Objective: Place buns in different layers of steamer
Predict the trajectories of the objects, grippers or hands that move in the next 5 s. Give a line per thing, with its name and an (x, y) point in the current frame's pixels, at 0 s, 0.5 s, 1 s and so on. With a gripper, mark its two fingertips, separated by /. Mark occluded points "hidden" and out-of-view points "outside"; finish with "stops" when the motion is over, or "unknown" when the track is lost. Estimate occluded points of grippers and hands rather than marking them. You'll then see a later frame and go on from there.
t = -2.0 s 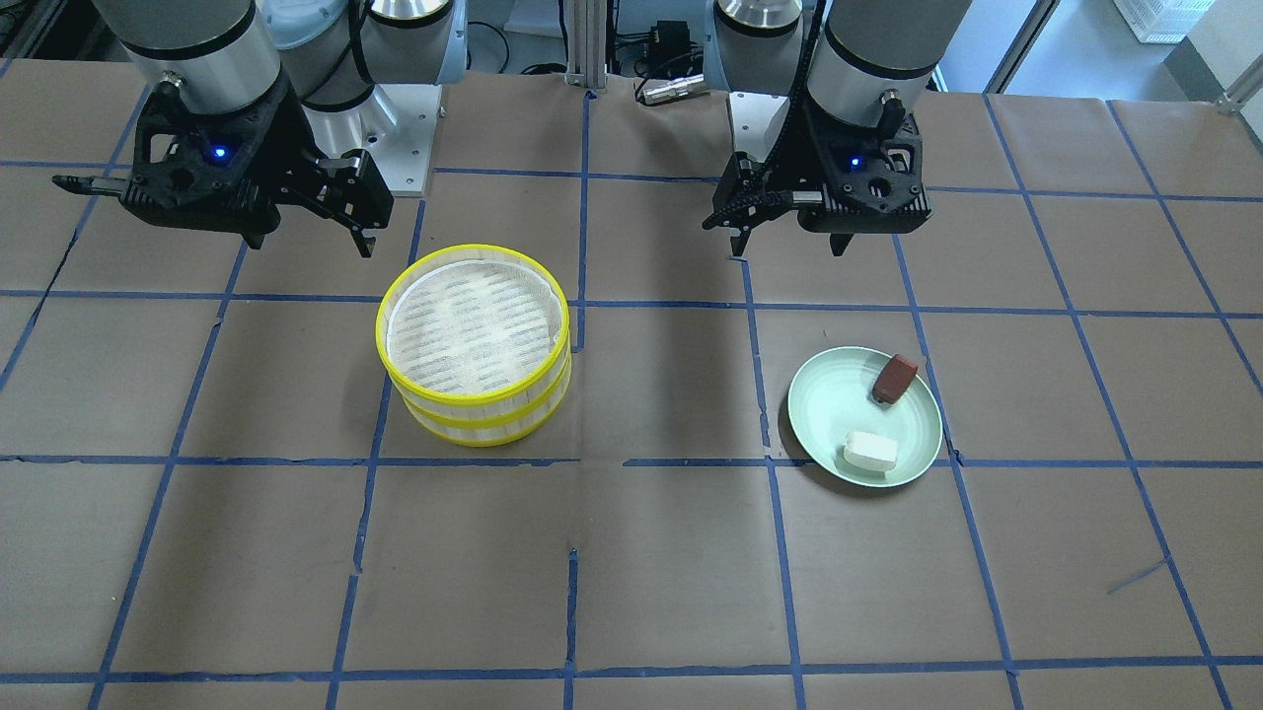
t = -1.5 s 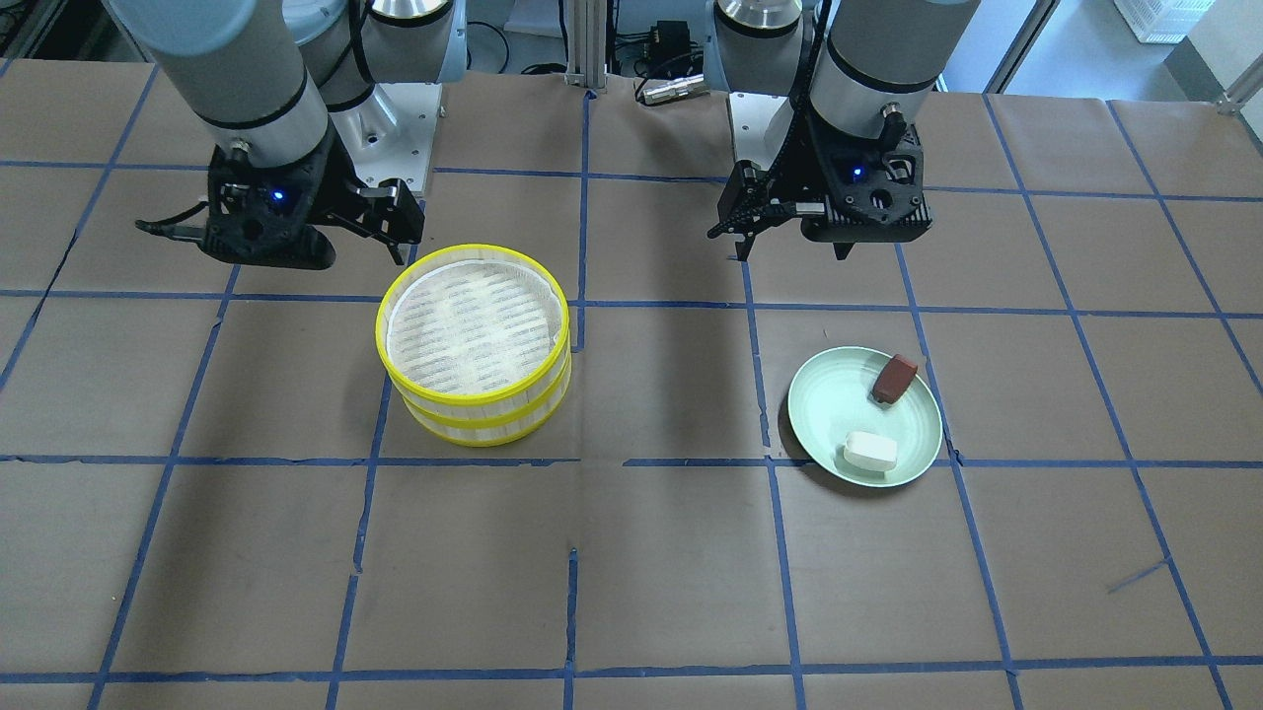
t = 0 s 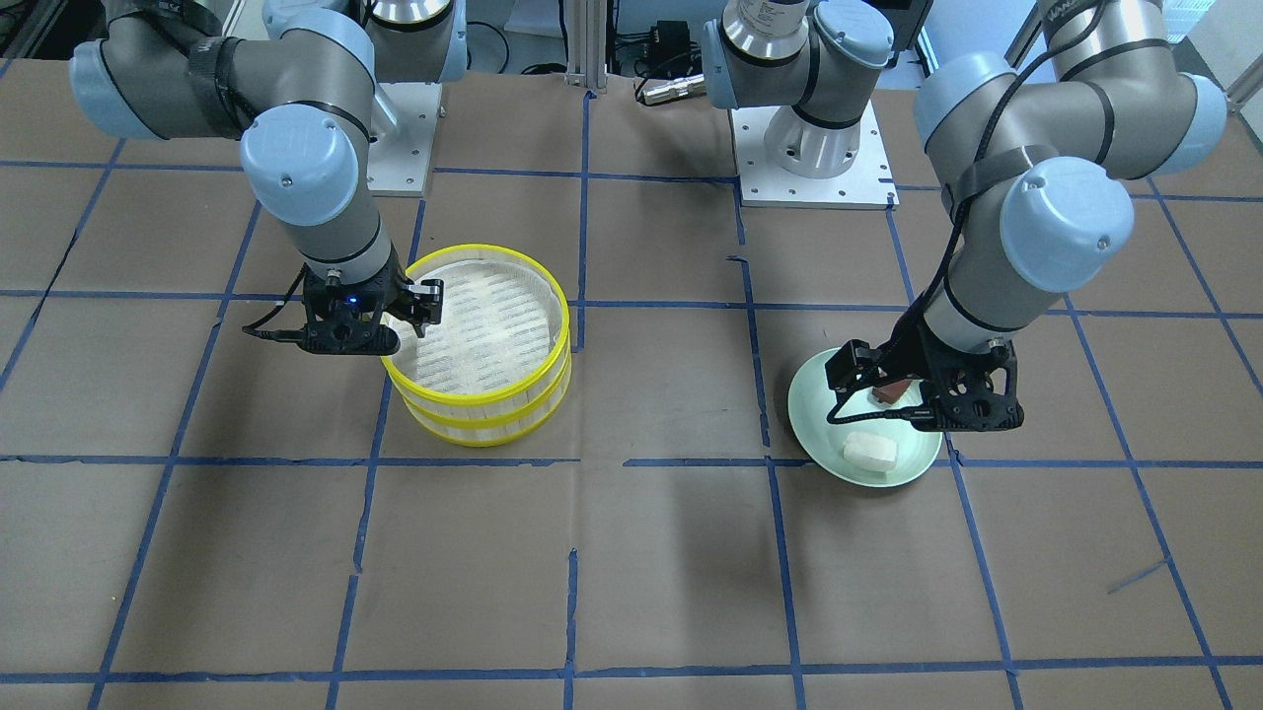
yellow-rimmed steamer layer: (474, 333) (472, 331) (470, 329) (426, 311) (381, 292) (343, 275) (325, 265) (309, 257) (297, 250) (301, 250) (328, 264)
white bun: (870, 452) hidden hidden hidden hidden hidden hidden hidden (555, 339) hidden hidden
robot's left gripper: (916, 390)/(839, 391) (926, 414)/(849, 416) (928, 428)/(851, 430) (920, 442)/(846, 445) (896, 441)/(831, 444) (900, 442)/(840, 446) (884, 449)/(869, 451) (771, 409)/(757, 408) (542, 313)/(529, 309) (511, 297)/(477, 285) (610, 335)/(536, 324)
robot's right gripper: (422, 328)/(365, 327) (391, 329)/(378, 329) (377, 328)/(369, 328) (362, 319)/(355, 319) (294, 305)/(286, 305) (231, 274)/(223, 274) (212, 263)/(204, 264) (187, 249)/(178, 249) (184, 247)/(175, 247) (187, 247)/(178, 247) (204, 249)/(196, 249)

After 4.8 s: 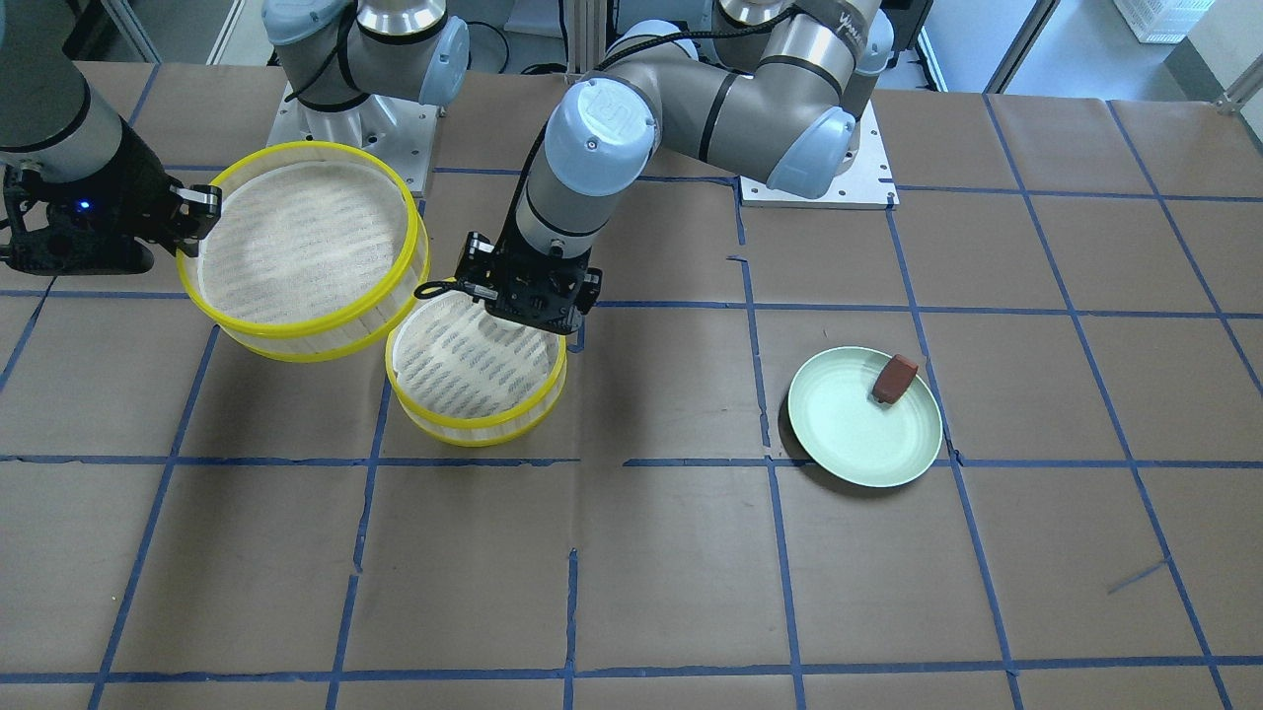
yellow-rimmed steamer layer: (304, 250) (365, 284) (416, 312) (436, 319) (456, 326) (470, 331) stops
robot's left gripper: (551, 315)/(487, 298) (725, 369)/(649, 370) (889, 401)/(818, 396) (919, 391)/(859, 378) (919, 380)/(864, 368) (905, 380)/(885, 376) (889, 378)/(881, 377) (884, 379)/(875, 378) (885, 383)/(876, 382) (881, 386)/(872, 384) (750, 348)/(740, 346)
robot's right gripper: (192, 247)/(184, 247) (247, 262)/(239, 262) (330, 295)/(323, 294) (374, 307)/(367, 306) (377, 310)/(370, 309) (378, 312)/(371, 311) (375, 308)/(368, 307) (378, 310)/(371, 310) (378, 316)/(372, 315) (381, 314)/(373, 313) (385, 325)/(329, 317)

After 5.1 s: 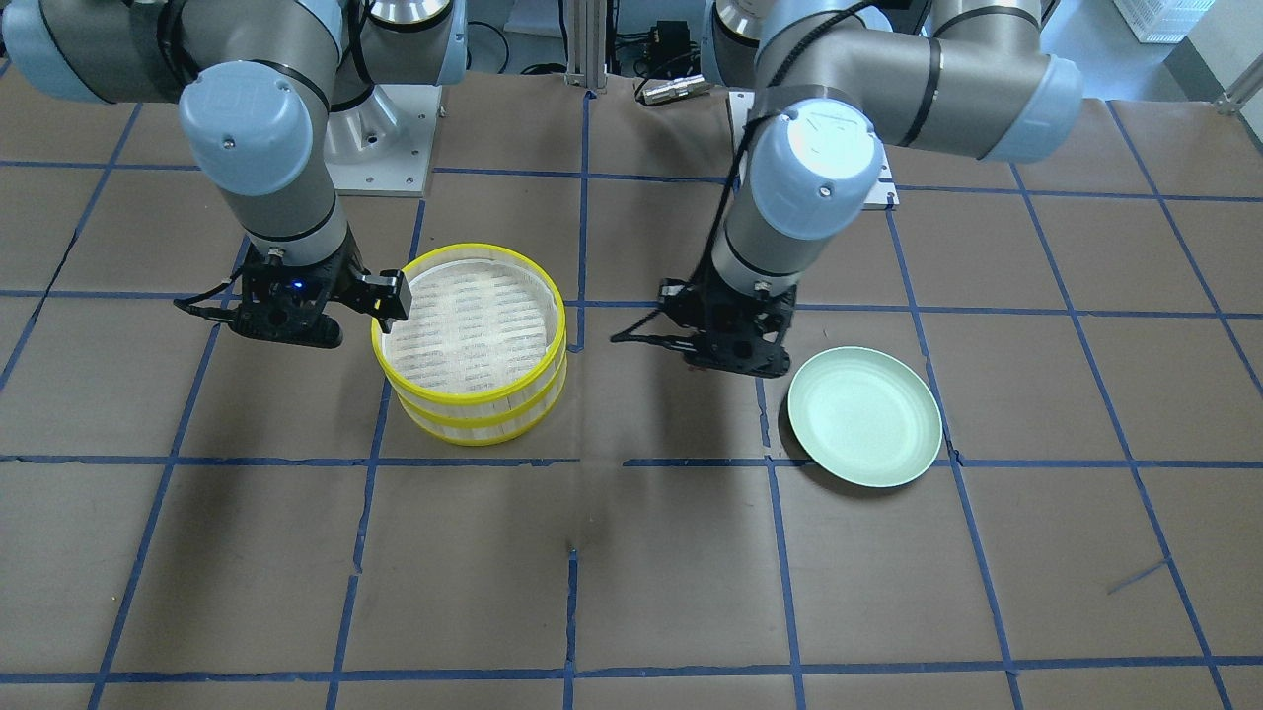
brown bun: hidden (517, 306) (489, 308) (470, 307) stops
robot's left gripper: (712, 338)/(701, 336) (548, 291)/(538, 288) (512, 302)/(478, 296) (600, 295)/(520, 289) (772, 268)/(678, 264) (899, 258)/(805, 249) (909, 254)/(815, 245) (917, 257)/(824, 248) (906, 258)/(814, 250) stops
robot's right gripper: (382, 325)/(314, 316) (310, 312)/(221, 300) (285, 285)/(190, 274) (287, 261)/(188, 252) (305, 251)/(203, 245) (323, 238)/(221, 234) (332, 231)/(231, 228) stops

